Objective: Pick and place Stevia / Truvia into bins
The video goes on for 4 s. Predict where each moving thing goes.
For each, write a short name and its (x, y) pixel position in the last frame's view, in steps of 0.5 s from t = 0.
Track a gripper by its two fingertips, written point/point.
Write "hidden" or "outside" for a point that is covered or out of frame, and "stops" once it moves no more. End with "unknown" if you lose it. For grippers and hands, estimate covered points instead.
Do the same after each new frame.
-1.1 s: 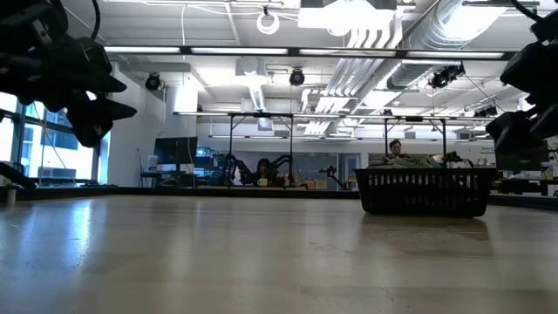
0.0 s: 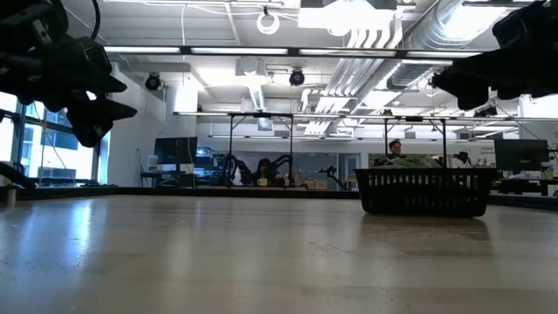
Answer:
robot's left gripper: (134, 114)/(124, 89) (134, 114)/(124, 89) (134, 114)/(124, 89) (139, 73)/(124, 50) (147, 73)/(135, 63) stops
robot's right gripper: (453, 64)/(433, 78) (446, 69)/(429, 84) stops

